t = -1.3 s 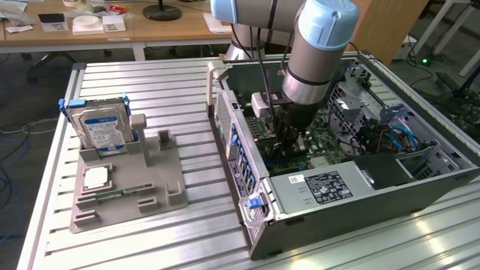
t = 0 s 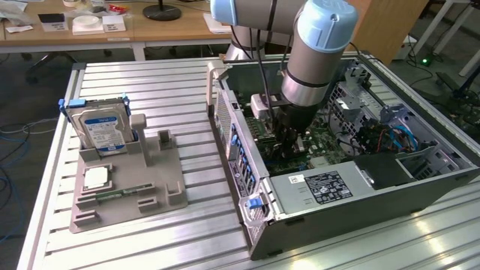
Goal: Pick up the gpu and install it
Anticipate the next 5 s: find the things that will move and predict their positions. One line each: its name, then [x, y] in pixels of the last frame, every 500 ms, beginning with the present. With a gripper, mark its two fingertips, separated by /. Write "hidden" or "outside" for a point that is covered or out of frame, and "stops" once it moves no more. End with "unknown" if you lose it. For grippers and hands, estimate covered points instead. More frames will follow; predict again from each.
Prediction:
gripper: [278, 153]/[281, 160] [278, 151]/[282, 160] [280, 145]/[284, 154] [283, 138]/[287, 147] [283, 136]/[288, 145] [285, 138]/[286, 142] [284, 140]/[284, 141] [278, 142]/[278, 142] [268, 147]/[268, 147] stops

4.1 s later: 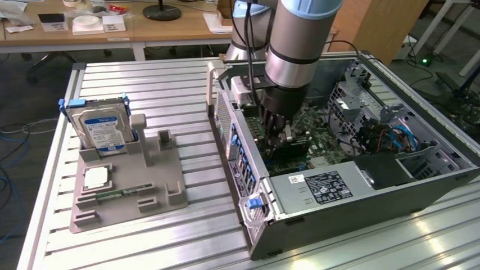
gripper: [267, 148]/[267, 148] [268, 149]/[268, 149] [268, 149]/[268, 149] [267, 149]/[267, 149] [263, 150]/[264, 151] [261, 151]/[261, 152] [259, 152]/[259, 152] [257, 153]/[257, 153] stops

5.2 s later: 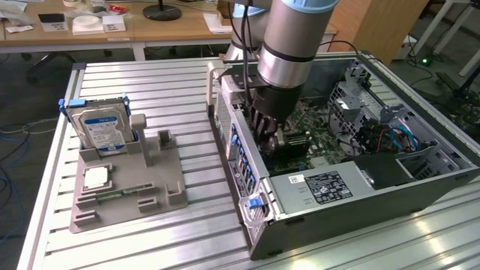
gripper: [257, 155]/[257, 155] [256, 154]/[256, 154] [254, 153]/[254, 153] [255, 153]/[255, 153] [257, 152]/[257, 152] [257, 149]/[257, 149] [259, 148]/[259, 148] stops

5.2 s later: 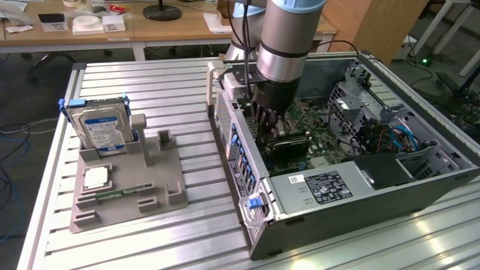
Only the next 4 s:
gripper: [260, 146]/[261, 147] [260, 148]/[260, 148] [260, 148]/[260, 148] [261, 145]/[261, 145] [265, 144]/[265, 144] [273, 143]/[273, 143] [280, 141]/[280, 142] stops

